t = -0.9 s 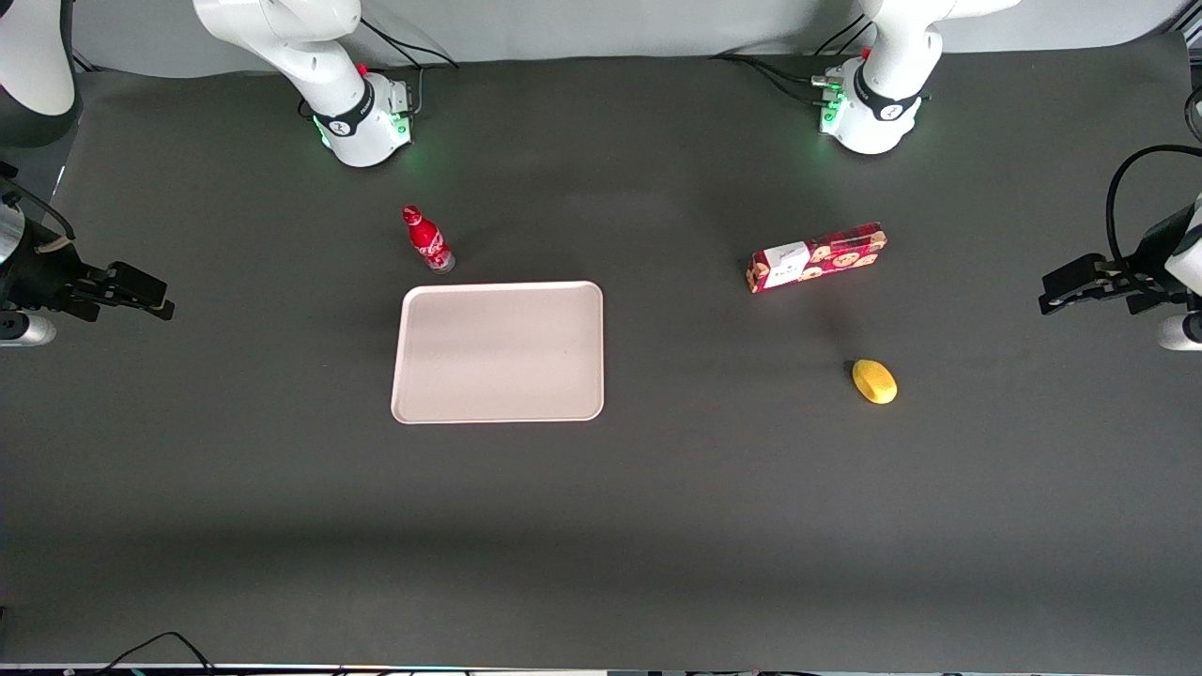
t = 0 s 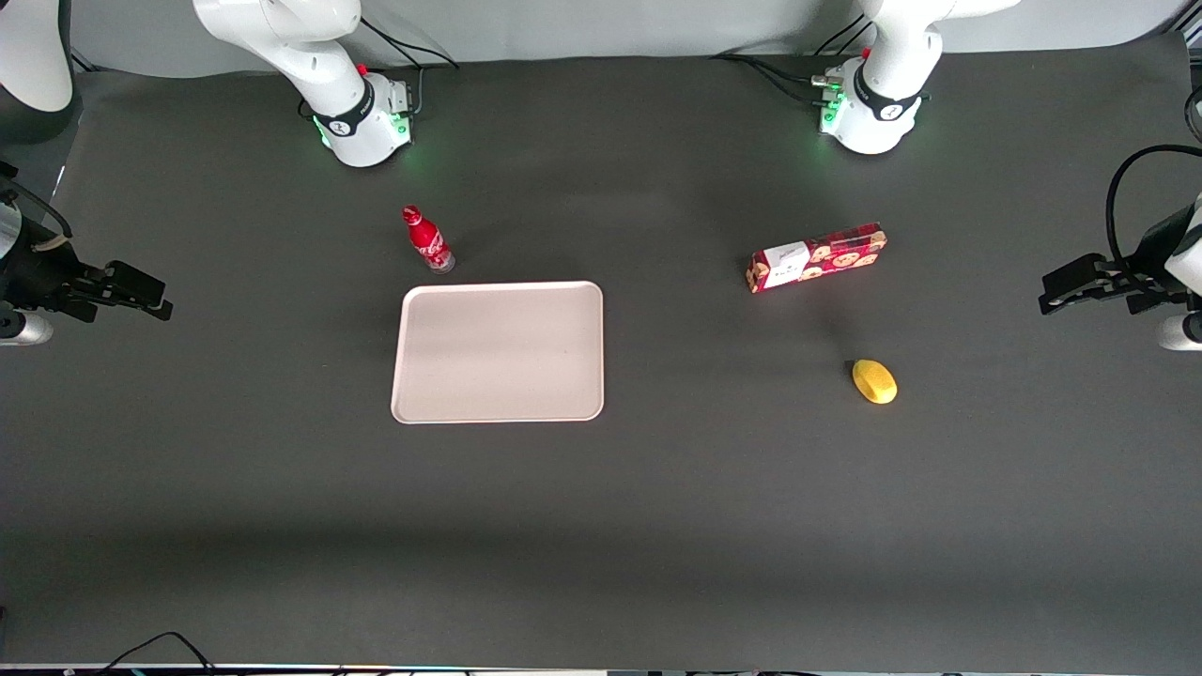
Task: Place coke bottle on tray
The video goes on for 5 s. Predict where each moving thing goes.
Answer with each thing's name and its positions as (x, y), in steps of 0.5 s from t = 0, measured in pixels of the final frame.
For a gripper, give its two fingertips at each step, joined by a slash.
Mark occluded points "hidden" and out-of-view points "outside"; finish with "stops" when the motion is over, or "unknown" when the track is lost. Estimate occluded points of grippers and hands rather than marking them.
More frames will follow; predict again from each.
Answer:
red coke bottle: (428, 240) (428, 240) (428, 240) (428, 240) (428, 240) (428, 240) (428, 240) (428, 240) (431, 245) (400, 247) (359, 248)
gripper: (101, 316)/(170, 314) (129, 294)/(192, 293) (276, 252)/(332, 258) (373, 235)/(421, 240) (394, 231)/(440, 238) (399, 222)/(445, 231) (401, 222)/(444, 231) (416, 224)/(433, 228) (417, 225)/(434, 229) (354, 196)/(374, 201) (331, 223)/(351, 228)

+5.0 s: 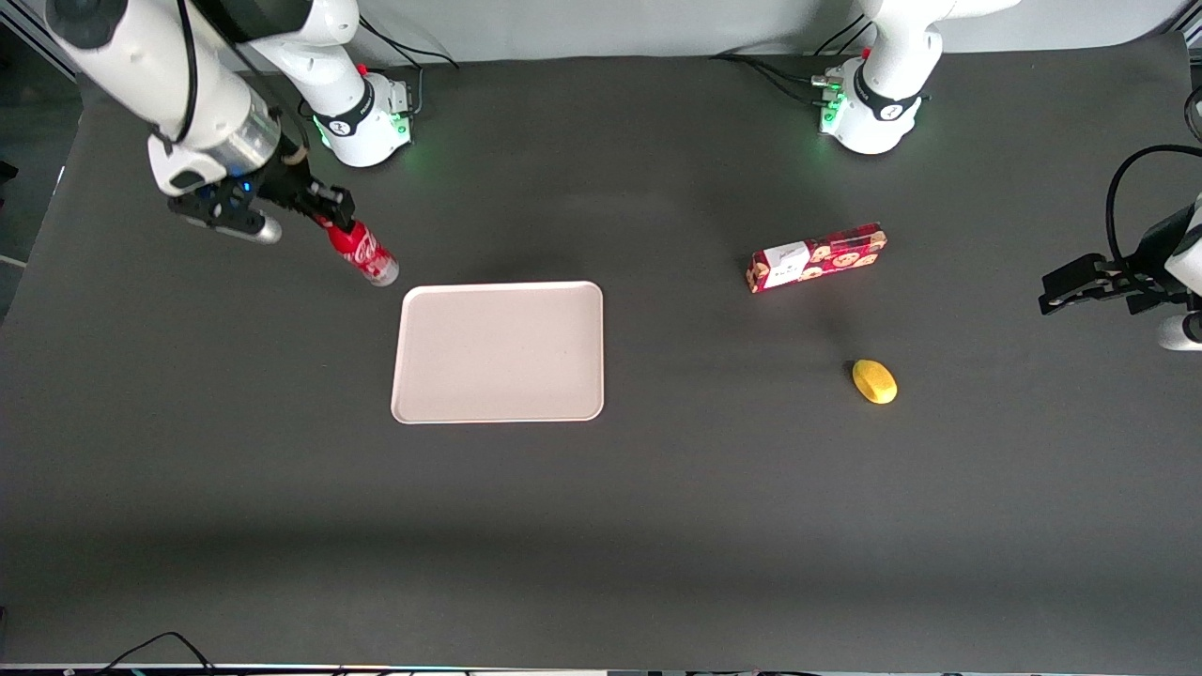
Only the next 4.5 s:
red coke bottle: (359, 248) (377, 327) (392, 348) (406, 357) stops
gripper: (331, 223)/(351, 228) (350, 315)/(368, 322) (369, 334)/(386, 342) (383, 344)/(399, 353) (373, 343)/(403, 360) (353, 339)/(398, 363) (257, 314)/(315, 332) (161, 266)/(226, 269) (154, 273)/(213, 276) (162, 284)/(224, 283)

